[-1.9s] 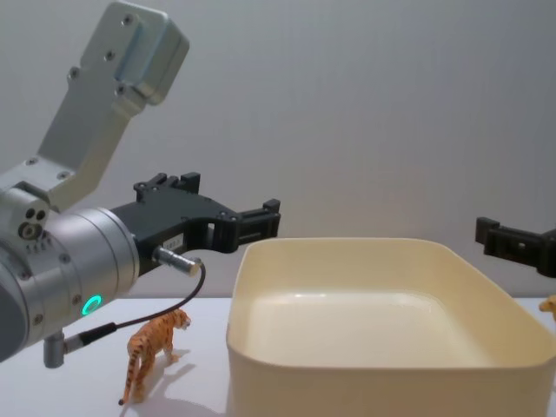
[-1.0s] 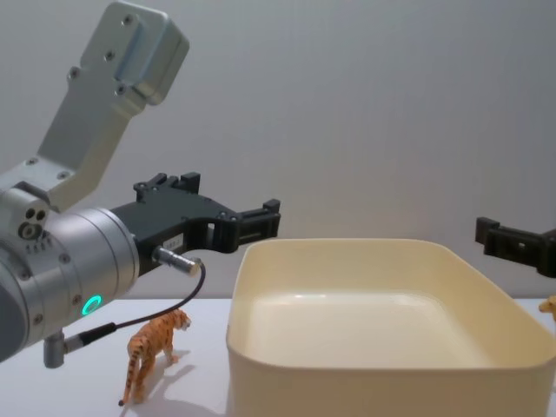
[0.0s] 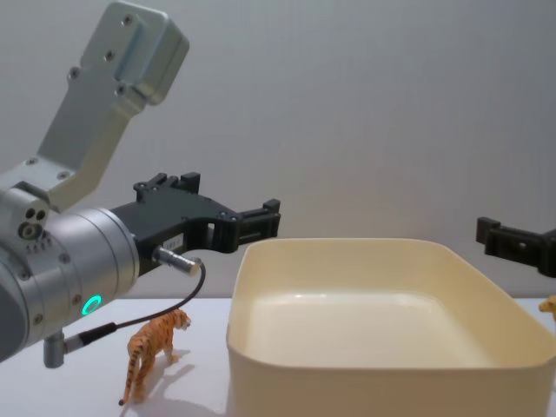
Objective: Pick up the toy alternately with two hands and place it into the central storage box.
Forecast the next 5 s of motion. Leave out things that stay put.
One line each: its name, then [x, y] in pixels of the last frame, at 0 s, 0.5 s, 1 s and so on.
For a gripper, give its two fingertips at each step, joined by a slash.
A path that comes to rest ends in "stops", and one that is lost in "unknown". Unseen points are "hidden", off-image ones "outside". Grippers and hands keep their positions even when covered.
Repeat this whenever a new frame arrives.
black toy animal: hidden hidden hidden hidden hidden hidden hidden hidden [549, 220] [498, 247] [386, 361]
right gripper: [481, 230]/[554, 213] outside outside outside outside outside outside outside outside [467, 246]/[486, 235] [420, 258]/[461, 237]

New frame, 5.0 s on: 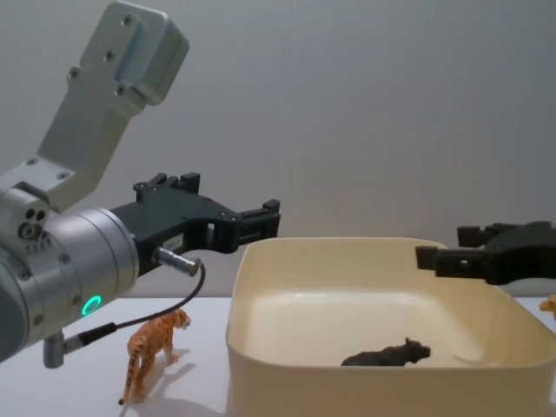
yellow toy sheep: [552, 310] [552, 310] [552, 310] [552, 310] [552, 310] [550, 316] [546, 329] [540, 298] [527, 240] [499, 185] [455, 233]
right gripper: [420, 258]/[461, 237] [487, 250]/[520, 231] [528, 245]/[554, 228] outside outside outside outside outside [514, 256]/[532, 246] [481, 198]/[499, 187] [448, 218]/[471, 205]

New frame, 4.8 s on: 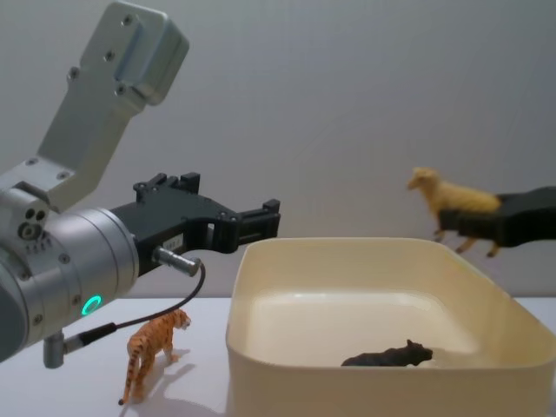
orange toy tiger: [154, 347] [154, 347] [154, 347] [154, 347] [154, 347] [154, 347] [154, 347] [154, 347] [153, 347] [152, 347] [154, 309]
yellow toy sheep: [458, 208] [450, 271] [442, 334] [437, 372] stops
left gripper: [192, 182]/[273, 211] [192, 182]/[273, 211] [192, 182]/[273, 211] [180, 183]/[262, 212] [149, 188]/[236, 213] [124, 214]/[212, 237] [110, 270]/[194, 291] [109, 311]/[189, 329] [123, 325]/[179, 337] [142, 337]/[162, 342] [145, 302]/[166, 306]
right gripper: [441, 220]/[460, 208] [457, 214]/[488, 201] [473, 208]/[516, 193] [491, 201]/[538, 185] [512, 190]/[549, 176] [526, 184]/[554, 170] stops

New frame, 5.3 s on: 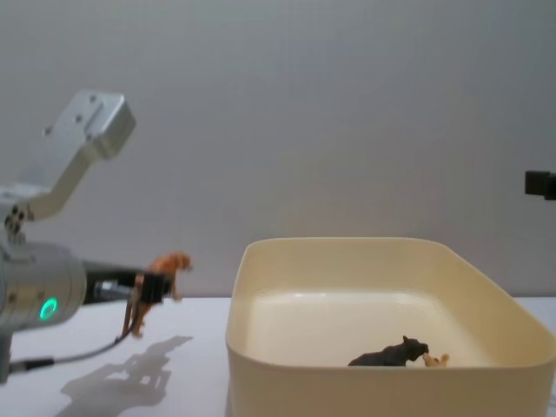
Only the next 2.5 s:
orange toy tiger: [155, 287] [189, 199] [240, 160] [288, 167] [300, 229] [304, 304]
left gripper: [148, 281]/[168, 285] [180, 193]/[199, 198] [232, 150]/[251, 158] [278, 154]/[298, 168] [290, 157]/[319, 185] [294, 160]/[334, 205]

